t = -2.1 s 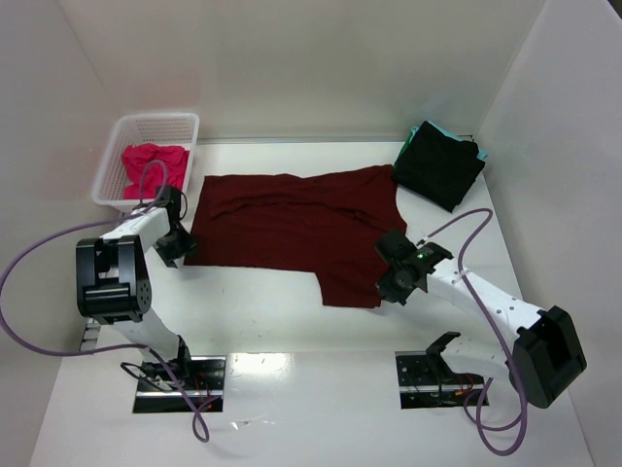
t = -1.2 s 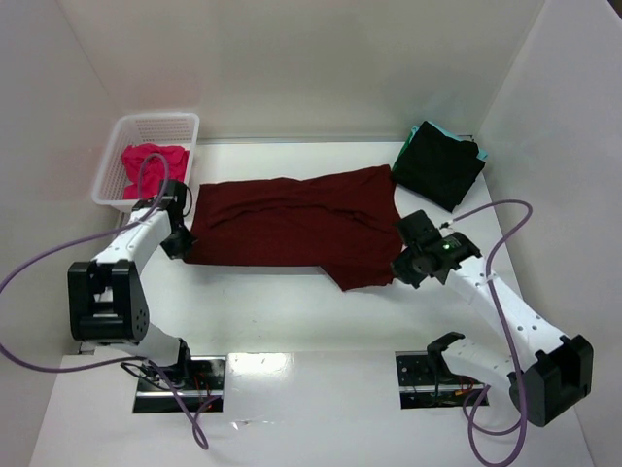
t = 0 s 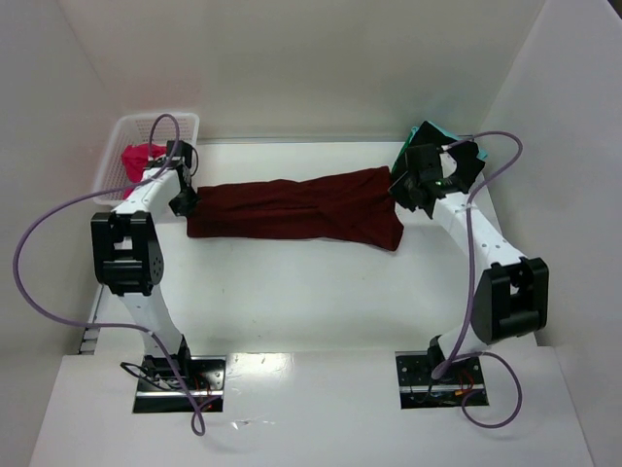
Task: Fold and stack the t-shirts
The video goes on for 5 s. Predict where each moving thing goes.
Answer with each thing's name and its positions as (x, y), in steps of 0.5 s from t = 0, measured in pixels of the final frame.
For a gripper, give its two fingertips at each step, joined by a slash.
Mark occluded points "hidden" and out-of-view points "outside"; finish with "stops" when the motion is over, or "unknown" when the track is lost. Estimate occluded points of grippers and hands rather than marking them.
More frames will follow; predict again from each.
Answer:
dark red t-shirt: (301, 208) (301, 209) (301, 209) (301, 209) (301, 209) (301, 209) (301, 209) (301, 209) (301, 209) (305, 211) (312, 228)
robot's left gripper: (186, 214)/(186, 214) (184, 213)/(192, 209) (198, 198)/(225, 188) (212, 185)/(240, 175) (231, 194)/(259, 190) (229, 214)/(257, 211) (226, 217)/(254, 214) (222, 216)/(251, 214) (227, 187)/(254, 193) (225, 200)/(250, 210) (244, 235)/(270, 243)
robot's right gripper: (394, 195)/(394, 195) (384, 195)/(384, 195) (379, 183)/(382, 185) (370, 165)/(385, 178) (343, 206)/(359, 218) (340, 217)/(354, 228) (343, 204)/(343, 204) (322, 158)/(340, 171) (340, 168)/(362, 185) (357, 161)/(380, 180) (356, 176)/(380, 194)

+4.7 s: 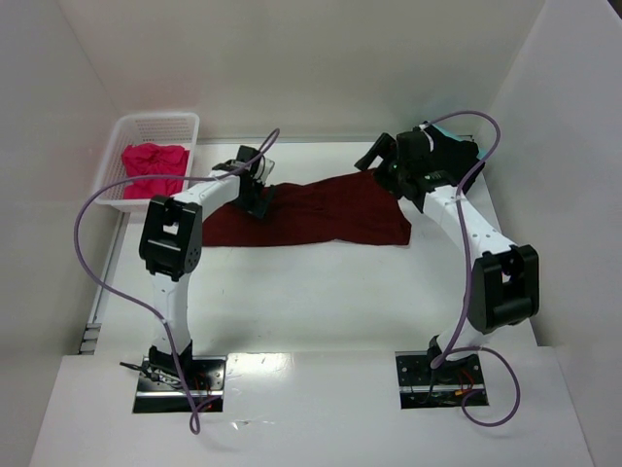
dark red t-shirt: (309, 212) (315, 241) (310, 250) (302, 240) (301, 235) (305, 234) stops
robot's left gripper: (234, 207)/(259, 218) (247, 260)/(275, 266) (257, 281)/(285, 286) (260, 284)/(287, 288) (281, 290)/(304, 293) (300, 293)/(322, 299) (297, 256)/(321, 265) (258, 270)/(287, 273) (254, 291)/(283, 291) (252, 304)/(281, 301) (251, 308)/(281, 304)
robot's right gripper: (357, 164)/(380, 183) (354, 191)/(378, 208) (340, 214)/(365, 228) (324, 195)/(349, 208) (301, 180)/(326, 191) (296, 176)/(320, 186) (311, 141)/(336, 152) (327, 208)/(354, 219) (310, 294)/(338, 301) (314, 324)/(335, 330) (322, 324)/(332, 327)

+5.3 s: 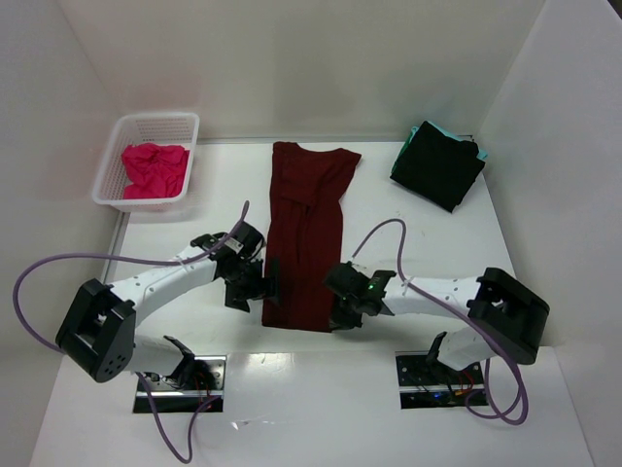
dark red t-shirt: (306, 233) (310, 235) (311, 236) (311, 236) (311, 237) (311, 237) (310, 224) (309, 212) (308, 205) (307, 203) (304, 200)
robot's left gripper: (251, 310)/(281, 305) (258, 322)/(284, 318) (265, 320)/(283, 316) (270, 323)/(281, 321) (276, 322)/(276, 322) (272, 323)/(272, 323) (270, 310)/(270, 310) (265, 248)/(265, 248) (268, 216)/(268, 216) (266, 218)/(266, 218) (252, 194)/(274, 189)
robot's right gripper: (330, 327)/(331, 327) (343, 327)/(343, 327) (347, 328)/(347, 328) (349, 326)/(349, 327) (350, 323)/(351, 323) (352, 324)/(352, 324) (347, 310)/(347, 310) (346, 256)/(346, 256) (340, 220)/(340, 220) (338, 219)/(338, 219) (333, 195)/(350, 203)

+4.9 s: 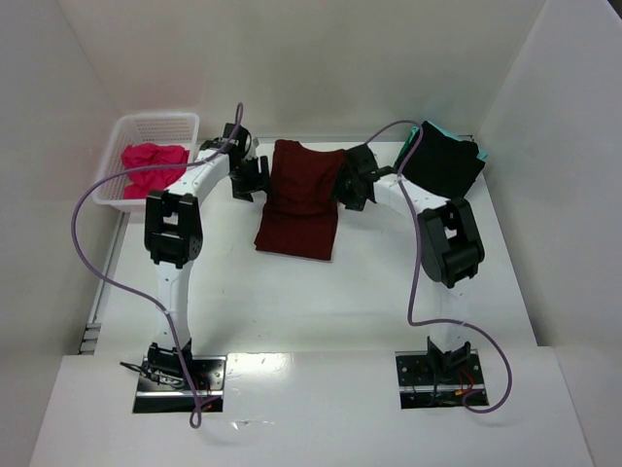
dark red t-shirt: (304, 200) (304, 200) (304, 200) (304, 200) (305, 200) (304, 200) (307, 211) (303, 231) (304, 222) (303, 218) (302, 215)
robot's left gripper: (254, 201)/(274, 196) (249, 201)/(259, 199) (246, 245)/(265, 241) (249, 245)/(266, 243) (254, 248)/(264, 246) (260, 247)/(260, 247) (263, 259)/(263, 259) (260, 265)/(260, 265) (268, 214)/(268, 214) (267, 189)/(267, 189) (244, 191)/(271, 185)
robot's right gripper: (330, 200)/(346, 206) (342, 198)/(346, 200) (316, 244)/(331, 249) (319, 251)/(334, 256) (321, 256)/(329, 259) (325, 256)/(325, 256) (338, 256)/(338, 256) (346, 259)/(346, 259) (347, 210)/(347, 210) (339, 188)/(339, 188) (329, 182)/(351, 190)

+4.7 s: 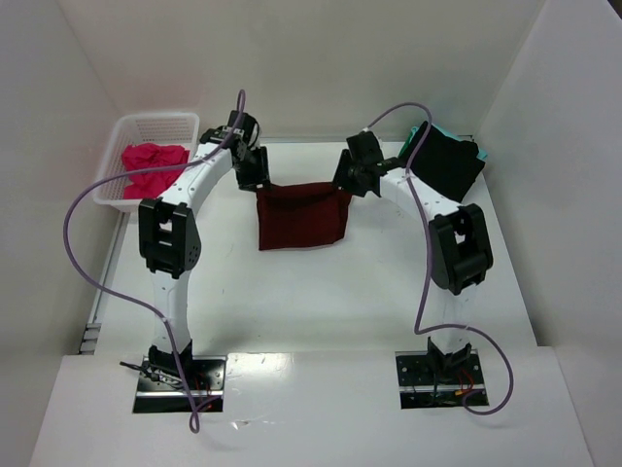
dark red t-shirt: (302, 216) (302, 215) (300, 215) (301, 216) (301, 216) (301, 216) (299, 215) (296, 211) (311, 187) (388, 145) (428, 133)
robot's left gripper: (259, 191)/(271, 188) (246, 197)/(272, 191) (270, 229)/(272, 229) (264, 241)/(269, 240) (250, 204)/(277, 202) (244, 200)/(272, 198) (236, 195)/(264, 193) (230, 192)/(257, 188) (226, 189)/(253, 185) (226, 187)/(253, 183) (234, 179)/(259, 175)
robot's right gripper: (333, 185)/(347, 190) (331, 191)/(345, 197) (332, 226)/(333, 226) (335, 219)/(350, 226) (332, 216)/(357, 229) (327, 221)/(351, 234) (319, 213)/(340, 225) (323, 223)/(324, 223) (330, 184)/(330, 185) (407, 121)/(408, 121) (455, 125)/(456, 126)

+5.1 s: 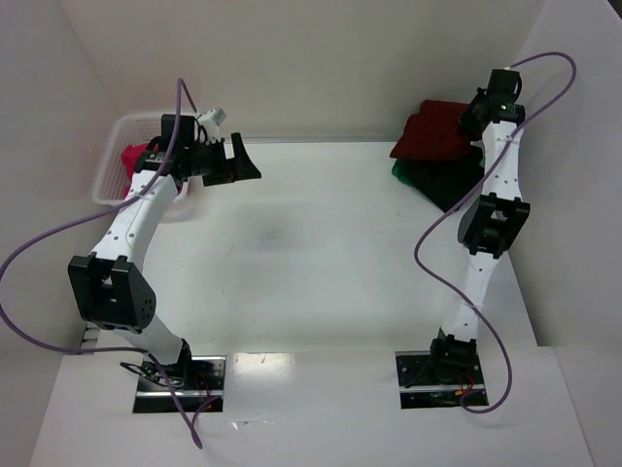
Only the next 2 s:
dark red t-shirt: (434, 132) (444, 142) (451, 152) (454, 161) (454, 161)
robot's left gripper: (235, 179)/(260, 174) (236, 179)/(260, 174) (236, 179)/(261, 175) (237, 180)/(261, 176) (215, 170)/(243, 167)
robot's right gripper: (460, 123)/(461, 124) (478, 122)/(479, 123) (466, 143)/(488, 158) (453, 107)/(483, 123) (431, 152)/(459, 168)

